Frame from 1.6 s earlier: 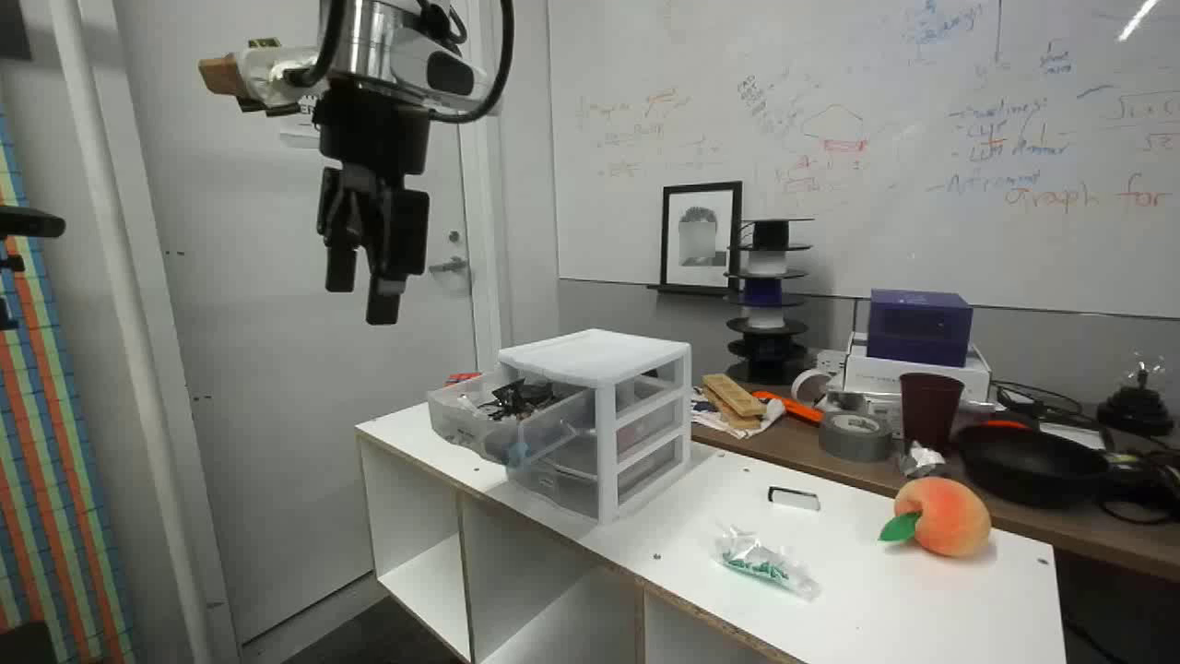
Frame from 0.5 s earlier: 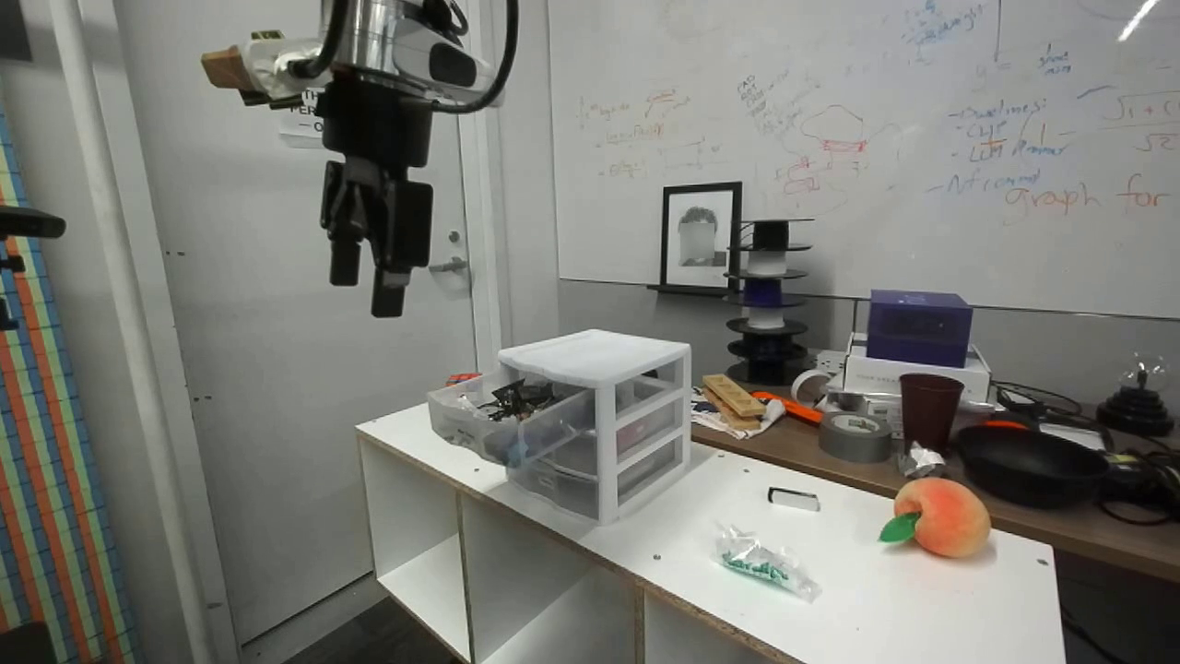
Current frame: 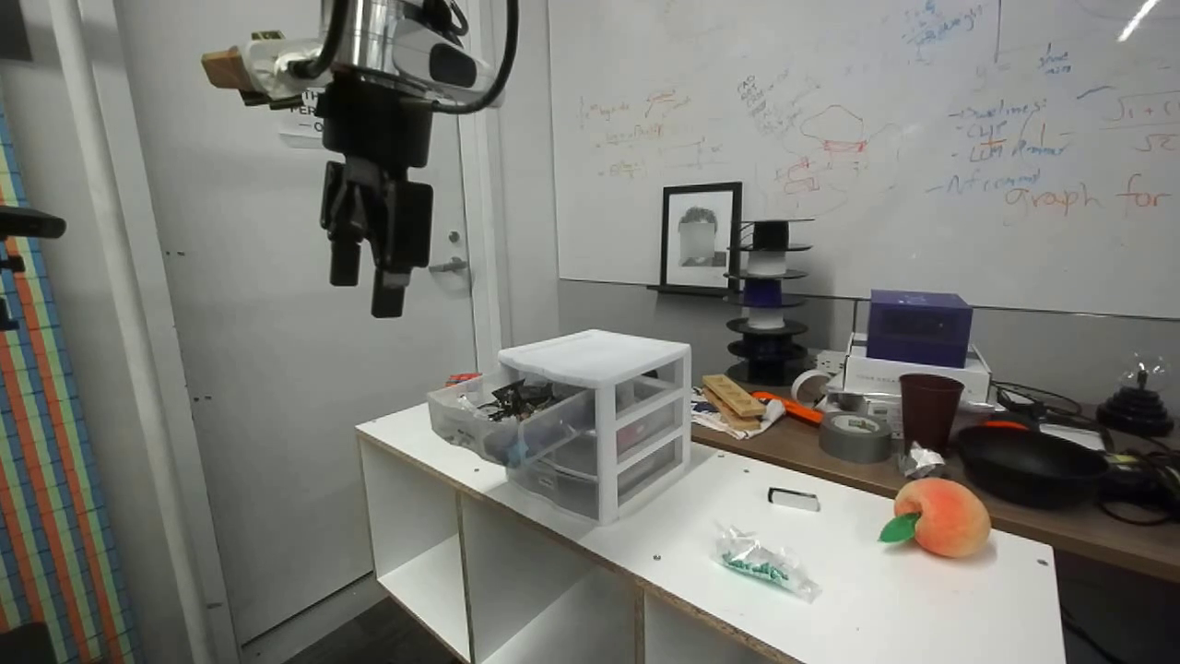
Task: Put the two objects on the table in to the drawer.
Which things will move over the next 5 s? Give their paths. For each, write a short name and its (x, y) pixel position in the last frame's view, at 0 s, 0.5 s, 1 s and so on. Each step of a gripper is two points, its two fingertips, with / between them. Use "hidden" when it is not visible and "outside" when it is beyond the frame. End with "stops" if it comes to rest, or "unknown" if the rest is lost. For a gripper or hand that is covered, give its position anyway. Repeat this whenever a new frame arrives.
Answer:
clear plastic bag with green parts: (765, 563) (765, 563) (765, 563) (765, 563) (765, 563) (765, 563) (765, 564) (766, 567) (766, 564) (761, 501) (677, 381)
gripper: (386, 316)/(345, 289) (466, 281)/(427, 255) (644, 290)/(611, 253) (743, 379)/(728, 327) (750, 456)/(759, 400) (757, 526)/(777, 467) (749, 567)/(772, 508) (738, 566)/(750, 537) (745, 562)/(745, 562) (743, 495)/(743, 494) (692, 356)/(692, 355)

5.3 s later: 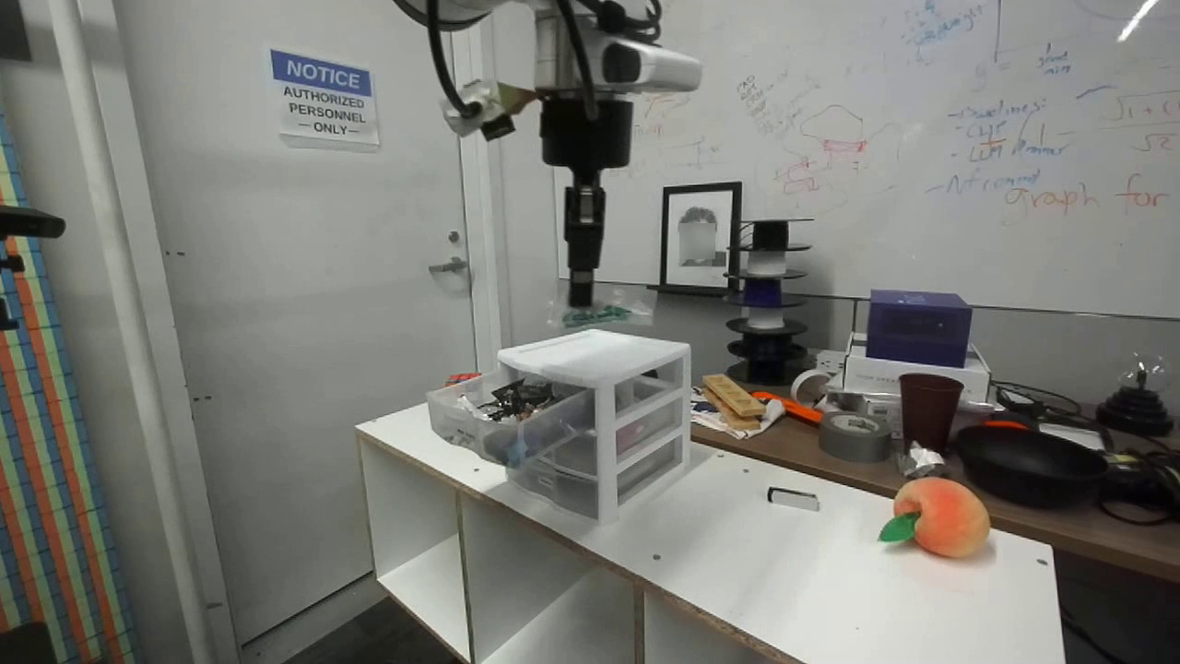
clear plastic bag with green parts: (597, 312) (511, 357) (520, 400) (503, 399) stops
gripper: (578, 307)/(578, 307) (496, 353)/(496, 353) (519, 411)/(519, 410) (484, 402)/(483, 400) (504, 370)/(489, 349) (628, 311)/(599, 280) (745, 411)/(719, 366) (780, 464)/(761, 417) (812, 493)/(797, 448) (803, 523)/(790, 479) (794, 529)/(786, 505)

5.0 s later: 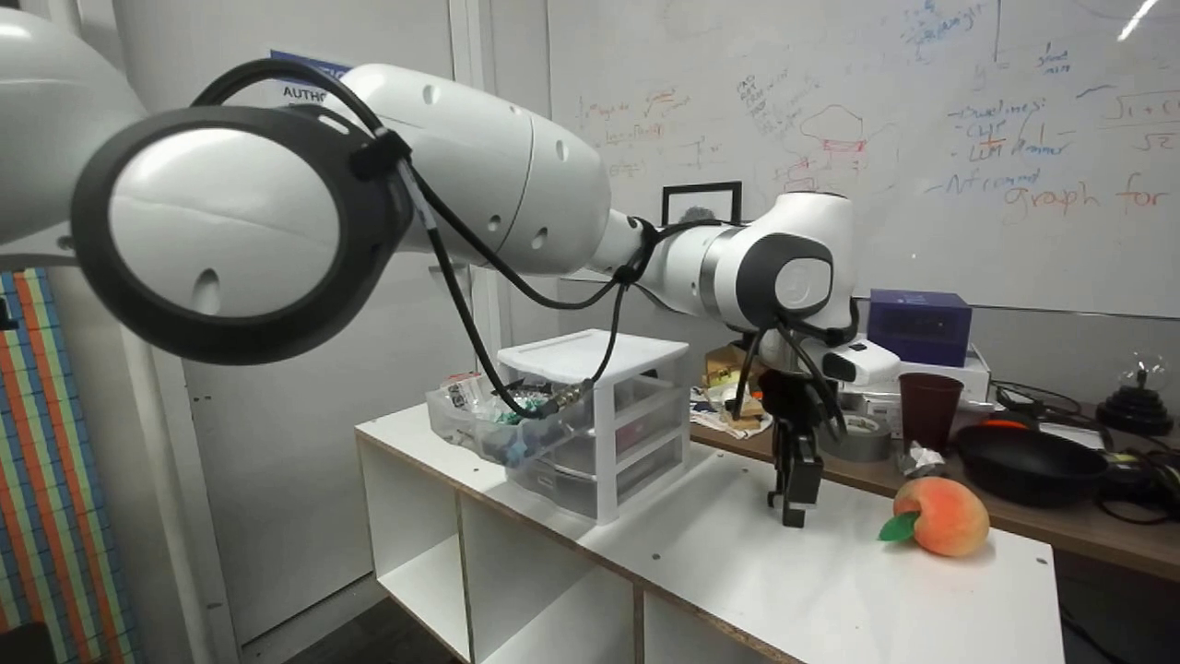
small white and black bar: (793, 498) (796, 503) (809, 476) (800, 395) (761, 365) (746, 354) (730, 376) (715, 405) (656, 404) (587, 396) (518, 374)
gripper: (794, 529)/(786, 505) (791, 515)/(790, 510) (805, 487)/(802, 483) (801, 405)/(797, 401) (765, 376)/(758, 374) (745, 362)/(737, 361) (731, 394)/(723, 393) (717, 422)/(709, 422) (690, 429)/(681, 428) (614, 421)/(603, 419) (516, 357)/(505, 356)

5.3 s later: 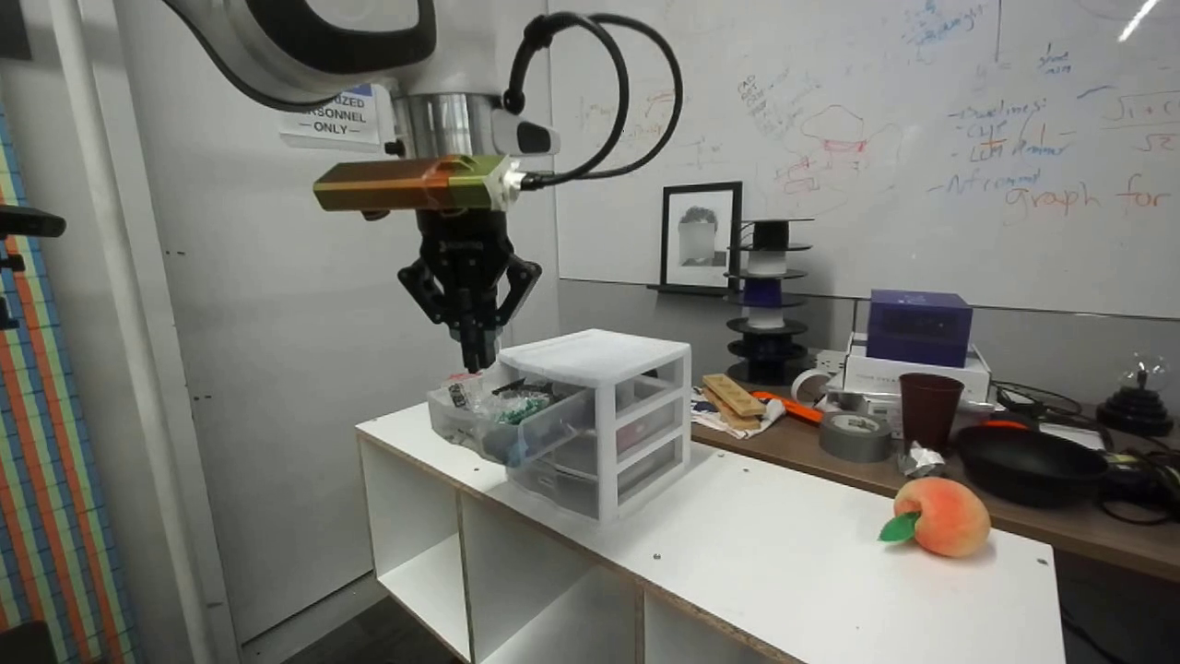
clear plastic bag with green parts: (501, 400) (505, 402) (507, 402) (507, 402) (507, 402) (507, 402) (509, 401) (518, 398) (527, 395) (546, 389) hidden
small white and black bar: (481, 360) (483, 401) (487, 398) (490, 409) (490, 409) (490, 409) hidden hidden hidden hidden hidden
translucent plastic drawer: (518, 411) (518, 411) (518, 411) (518, 411) (518, 411) (518, 411) (521, 410) (529, 407) (538, 404) (567, 393) (594, 384)
gripper: (486, 367)/(476, 366) (485, 414)/(476, 413) (494, 410)/(481, 410) (531, 400)/(474, 401) (506, 404)/(426, 404) (481, 418)/(404, 409) (474, 490)/(411, 472) (462, 503)/(423, 490) (459, 480)/(454, 478) (503, 423)/(500, 421) (532, 405)/(529, 404)

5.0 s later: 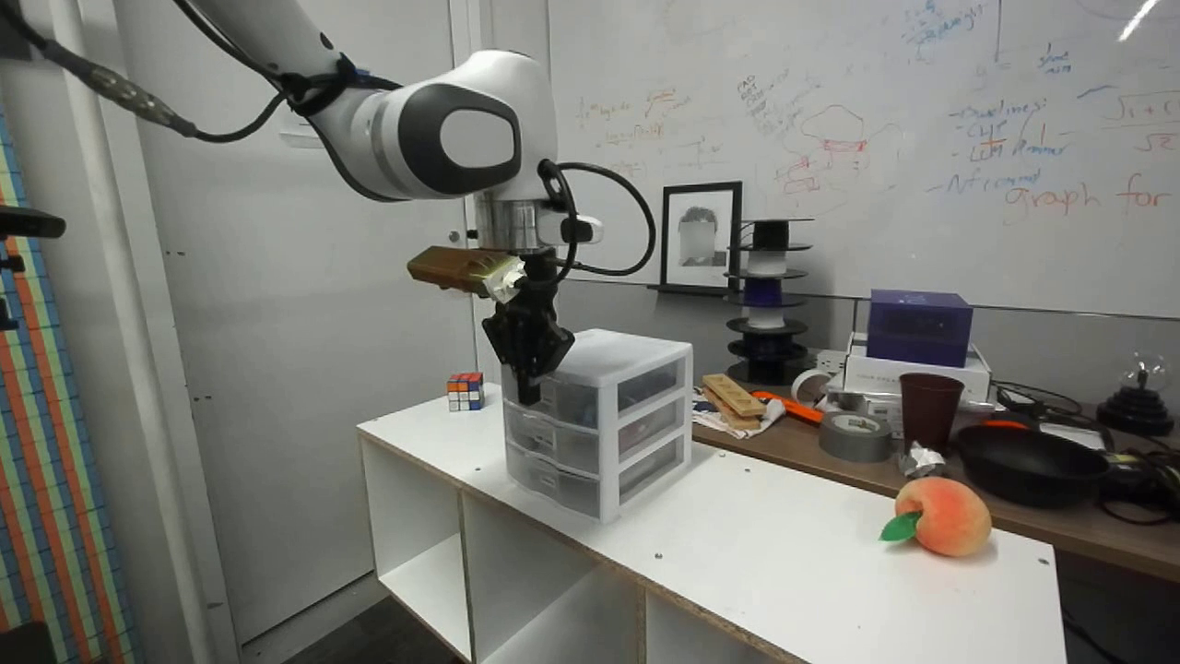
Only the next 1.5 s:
gripper: (532, 405)/(529, 404) (518, 427)/(514, 425) (452, 433)/(446, 432) (412, 429)/(389, 426)

